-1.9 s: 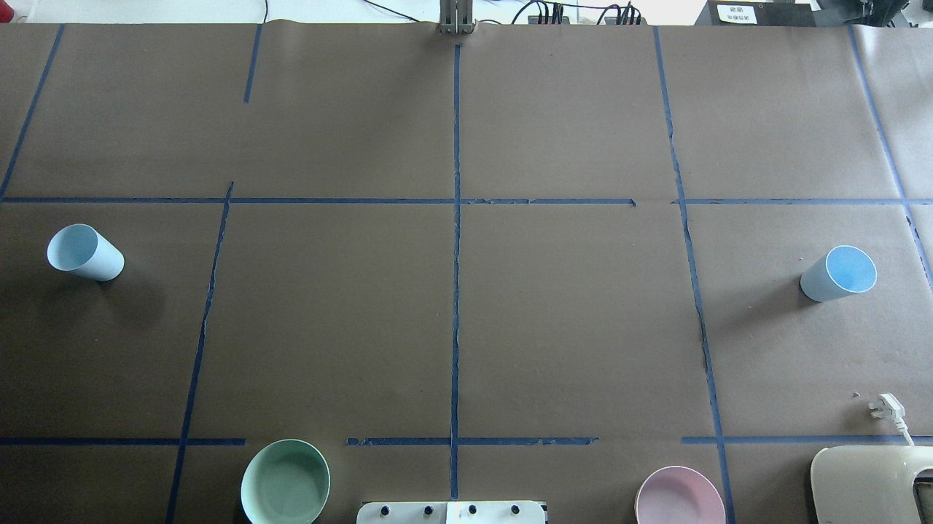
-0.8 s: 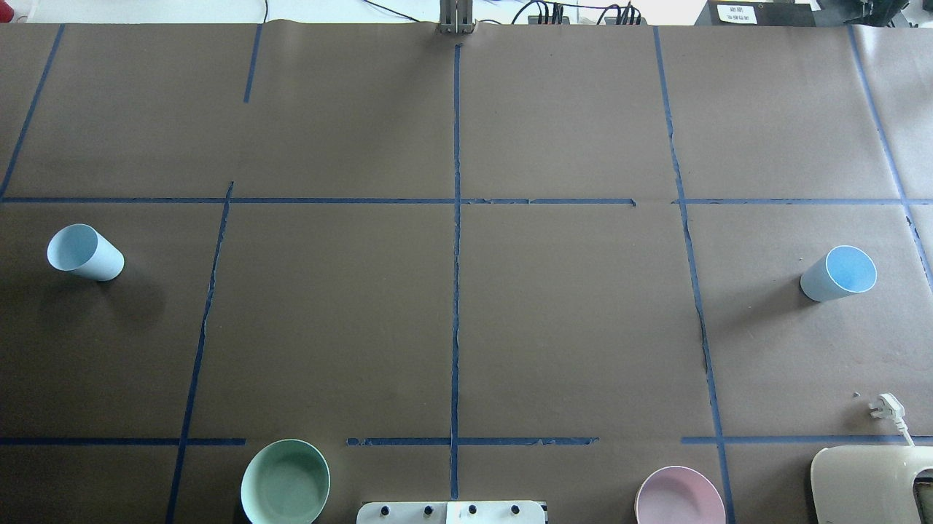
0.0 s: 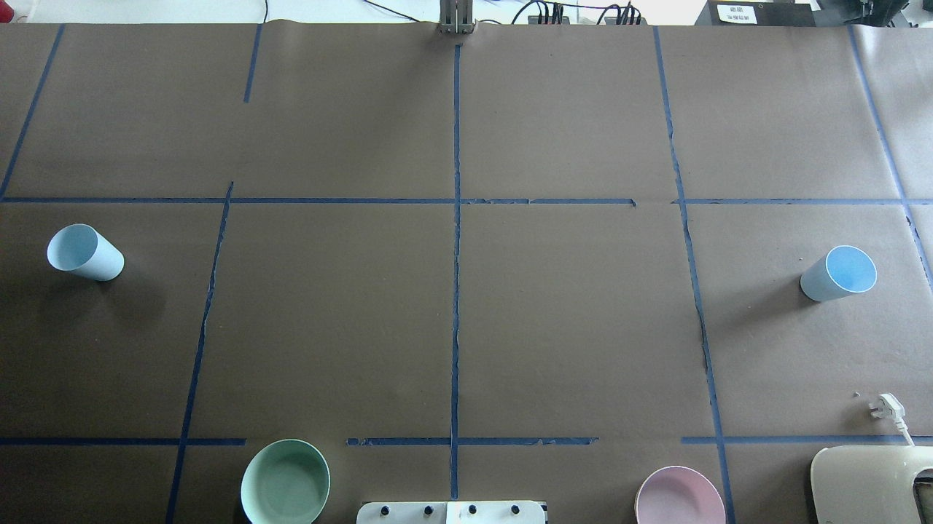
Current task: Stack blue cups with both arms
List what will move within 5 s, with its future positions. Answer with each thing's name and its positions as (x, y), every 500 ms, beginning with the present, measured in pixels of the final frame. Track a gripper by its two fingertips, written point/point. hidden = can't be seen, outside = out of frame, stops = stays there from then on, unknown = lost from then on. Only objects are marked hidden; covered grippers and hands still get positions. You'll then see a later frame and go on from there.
pale blue cup: (86, 253) (86, 253) (86, 253) (86, 253) (86, 253) (88, 253) (94, 254) (128, 232) (255, 232) (349, 249) (414, 268)
robot's left gripper: outside outside outside outside/(24, 239) (19, 261)/(72, 253) (47, 271)/(91, 265) (78, 266)/(80, 266) (115, 243)/(118, 242) (286, 249)/(288, 249) (424, 293)/(426, 293) (449, 297)/(451, 297)

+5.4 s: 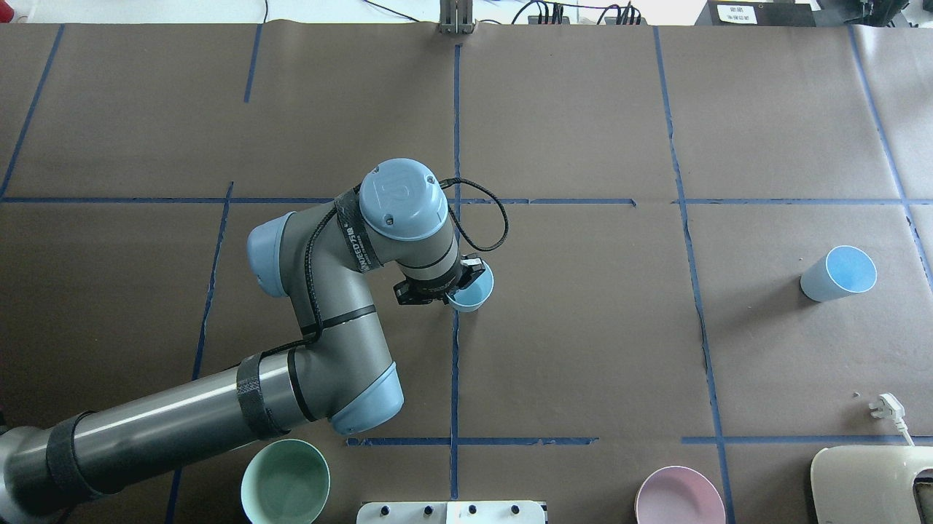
pale blue cup: (469, 285) (452, 285) stops
brighter blue cup: (838, 274) (838, 274) (838, 274) (838, 274) (838, 274) (838, 274) (838, 274) (838, 274) (822, 267) (745, 234) (668, 201)
robot's left gripper: (443, 298)/(445, 297) (432, 298)/(437, 296) (405, 291)/(455, 270) (348, 265)/(406, 237) (252, 229)/(320, 202) (170, 202)/(243, 178) (123, 200)/(199, 180) (86, 219)/(163, 206) (29, 221)/(108, 218) outside/(48, 217) outside/(9, 199)
robot's right gripper: outside outside outside outside (908, 226)/outside (868, 257)/(922, 259) (855, 274)/(909, 274) (848, 280)/(888, 280) (844, 266)/(847, 266) (793, 238)/(795, 238) (706, 198)/(708, 198)

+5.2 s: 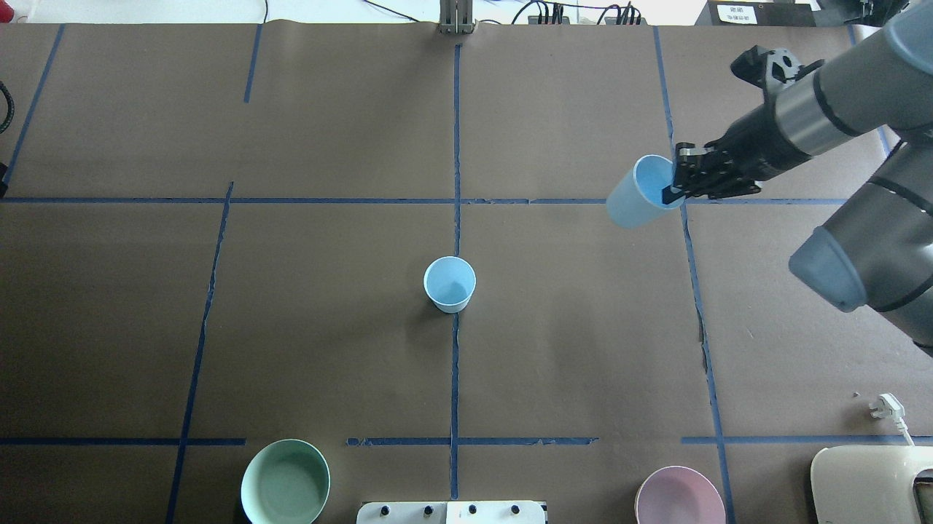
brighter blue cup: (644, 191) (559, 214) (453, 261) (448, 266) (449, 262) (446, 257) (447, 267) (449, 281) stops
robot's right gripper: (667, 198)/(669, 199) (539, 227)/(541, 228) (477, 266)/(479, 266) (472, 268)/(474, 268) (466, 261)/(468, 261) (467, 261)/(469, 261) (467, 262)/(485, 265) (456, 256)/(511, 263) (533, 234)/(594, 238) (662, 210)/(720, 205) (825, 205)/(880, 192)

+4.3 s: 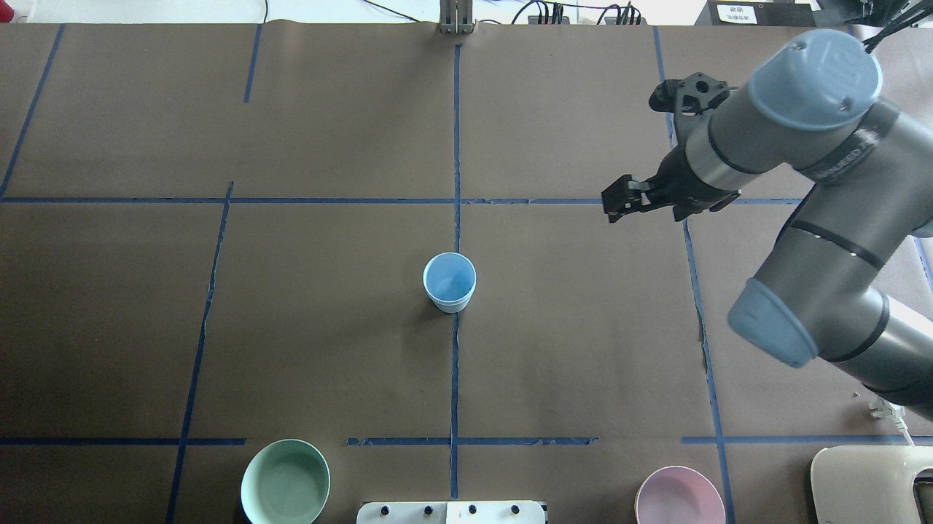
robot's right gripper: (610, 216)/(669, 215) (763, 206)/(820, 195) (931, 206)/outside outside outside outside stops

